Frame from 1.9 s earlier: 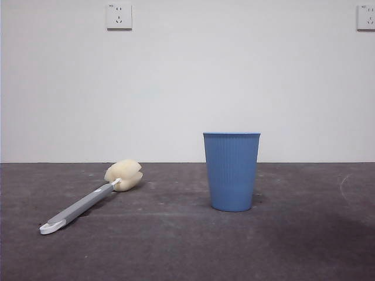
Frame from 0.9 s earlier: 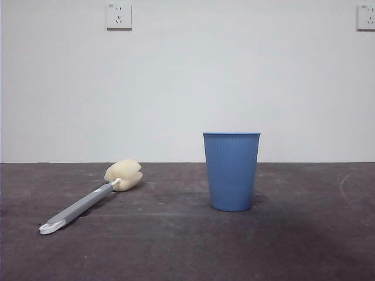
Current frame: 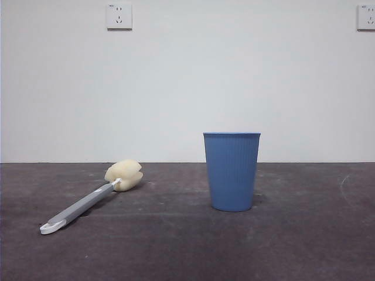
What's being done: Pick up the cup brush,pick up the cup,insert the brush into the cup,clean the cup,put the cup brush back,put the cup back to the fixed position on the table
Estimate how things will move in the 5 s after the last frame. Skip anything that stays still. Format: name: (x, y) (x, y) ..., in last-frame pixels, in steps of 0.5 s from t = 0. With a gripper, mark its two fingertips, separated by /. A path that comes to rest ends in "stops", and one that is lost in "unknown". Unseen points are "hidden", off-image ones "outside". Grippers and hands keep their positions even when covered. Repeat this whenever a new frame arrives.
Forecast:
cup brush with grey handle and cream sponge head: (95, 196) (95, 196) (95, 196) (95, 196) (95, 196) (95, 196) (100, 195) (102, 174) (90, 106) (78, 94) (70, 86)
left gripper: outside outside (30, 31)/(91, 8) (44, 184)/(107, 187) (42, 204)/(106, 212) (58, 213)/(88, 218) (63, 213)/(78, 218) (63, 184)/(76, 189) (38, 110)/(51, 115) (16, 94)/(25, 98) (0, 83)/(7, 86)
right gripper: outside outside outside outside outside outside outside outside (314, 11)/(359, 67) (264, 100)/(309, 132) (221, 170)/(264, 181)

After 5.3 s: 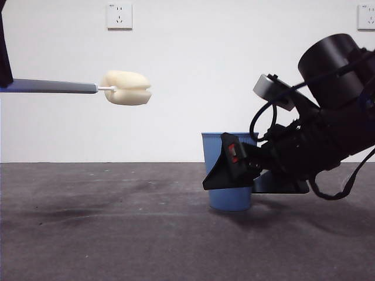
cup brush with grey handle and cream sponge head: (71, 87) (70, 89) (73, 95) (90, 99) (108, 112) (131, 131) (133, 146) (110, 136) (139, 148) (77, 140) (67, 100)
blue ribbed cup: (230, 171) (231, 170) (240, 160) (274, 138) (282, 133) (263, 133) (243, 140) (243, 140) (239, 139) (238, 139) (230, 100)
left gripper: (1, 84)/(8, 87) (0, 84)/(6, 87) (0, 85)/(1, 87) (0, 85)/(1, 88) outside (20, 124)/(28, 130) (35, 143)/(42, 150) outside (59, 143)/(65, 150) outside outside
right gripper: (204, 186)/(245, 188) (206, 188)/(235, 188) (221, 184)/(248, 182) (279, 173)/(291, 159) (308, 169)/(300, 150) (294, 167)/(277, 148) (279, 174)/(258, 152) (279, 173)/(258, 152) (275, 174)/(254, 152) (273, 175)/(252, 152) (240, 141)/(249, 122)

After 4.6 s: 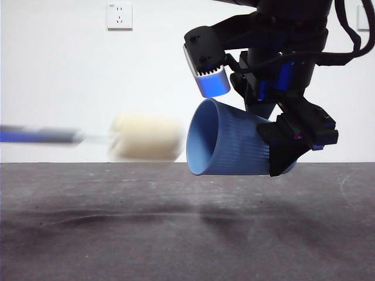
cup brush with grey handle and cream sponge head: (62, 136) (68, 96) (100, 136) (110, 176) (109, 192) stops
blue ribbed cup: (238, 139) (229, 95) hidden hidden hidden hidden (236, 43) (225, 133) (229, 168) stops
left gripper: outside outside (66, 145)/(81, 150) (75, 184)/(90, 189) (77, 206)/(92, 211) (60, 165)/(97, 163) (42, 98)/(101, 86) (33, 18)/(91, 0) (24, 10)/(82, 0) (21, 12)/(80, 0) (13, 19)/(70, 0)
right gripper: (273, 175)/(253, 152) (236, 136)/(249, 117) outside outside outside outside (214, 65)/(253, 69) (205, 160)/(238, 158) (208, 191)/(241, 188) (210, 202)/(254, 197) (240, 141)/(292, 155)

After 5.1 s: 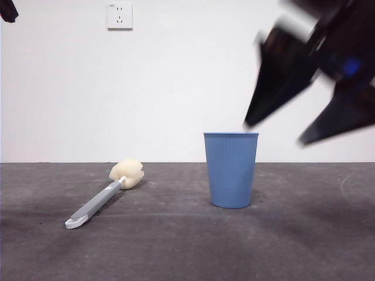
left gripper: (11, 21)/(67, 0) outside outside (2, 18)/(55, 0) (1, 20)/(54, 0) (1, 20)/(54, 0) outside outside outside outside outside
right gripper: (247, 125)/(301, 143) (316, 0)/(364, 9) outside outside outside outside outside outside outside outside outside

